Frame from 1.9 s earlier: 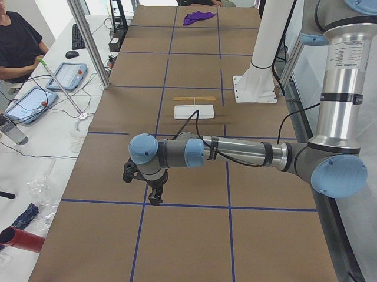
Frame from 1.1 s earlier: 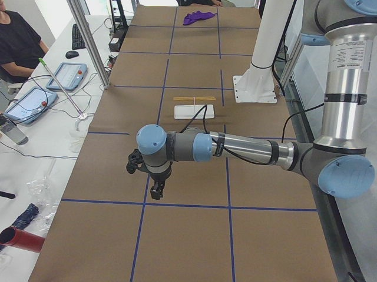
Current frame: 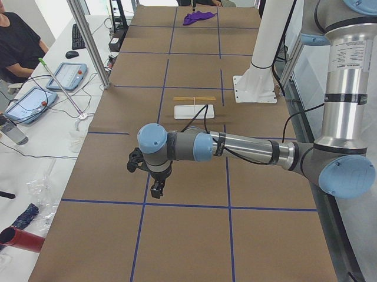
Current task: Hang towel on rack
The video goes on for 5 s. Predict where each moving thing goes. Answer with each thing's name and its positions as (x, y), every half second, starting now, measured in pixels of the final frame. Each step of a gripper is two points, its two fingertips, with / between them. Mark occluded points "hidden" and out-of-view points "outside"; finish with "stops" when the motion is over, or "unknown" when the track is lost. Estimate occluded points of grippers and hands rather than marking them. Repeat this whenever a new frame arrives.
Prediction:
purple towel: (197, 17) (197, 17) (197, 17) (197, 17) (197, 17) (195, 20) (193, 25) (190, 41) (191, 55) (192, 62) (189, 64)
robot's left gripper: (161, 194)/(168, 174) (161, 194)/(168, 174) (161, 194)/(168, 173) (160, 193)/(168, 172) (159, 191)/(167, 171) (153, 187)/(161, 167) (147, 166)/(153, 146) (153, 137)/(157, 118) (159, 111)/(159, 93) (172, 78)/(165, 64) (181, 64)/(171, 52)
robot's right gripper: (194, 11)/(193, 5) (196, 15)/(195, 9) (198, 19)/(196, 14) (199, 21)/(198, 17) (197, 20)/(197, 19) (192, 13)/(192, 13) (192, 5)/(192, 5) (190, 19)/(190, 19) (196, 35)/(196, 35) (192, 39)/(192, 39) (186, 40)/(186, 40)

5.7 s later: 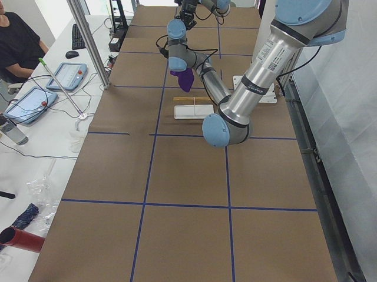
purple towel: (184, 67) (184, 66) (184, 66) (184, 69) (189, 76) (193, 84) (192, 99) (192, 102) stops
robot's left gripper: (186, 56)/(175, 46) (186, 53)/(178, 46) (183, 50)/(182, 49) (184, 52)/(183, 52) (191, 67)/(191, 67) (197, 89)/(197, 88) (194, 100)/(194, 100) (190, 111)/(190, 106) (181, 122)/(179, 106) (167, 147)/(170, 131) (150, 177)/(158, 160)
robot's right gripper: (181, 38)/(181, 38) (181, 38)/(181, 38) (182, 38)/(182, 38) (181, 36)/(187, 38) (181, 33)/(192, 35) (181, 34)/(191, 36) (181, 34)/(191, 36) (180, 34)/(191, 36) (177, 30)/(186, 30) (178, 25)/(183, 21) (180, 17)/(183, 11)

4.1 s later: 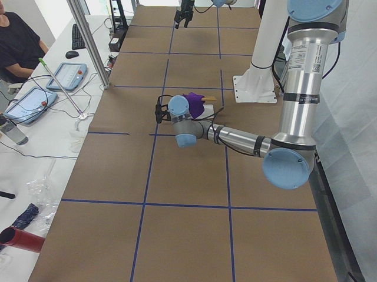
robot's left gripper: (177, 127)/(177, 111) (163, 156)/(167, 140) (146, 184)/(156, 167) (148, 193)/(156, 174) (162, 189)/(166, 168) (168, 185)/(170, 165) (167, 184)/(171, 164) (168, 180)/(172, 161) stops
robot's right gripper: (177, 29)/(185, 28) (179, 23)/(183, 18) (181, 13)/(183, 7) (185, 6)/(184, 1) (191, 8)/(189, 4) stops

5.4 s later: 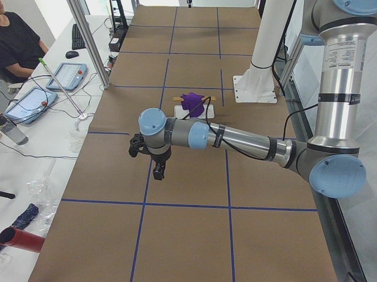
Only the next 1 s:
robot's left gripper: (162, 177)/(167, 158) (162, 182)/(168, 162) (162, 188)/(168, 168)

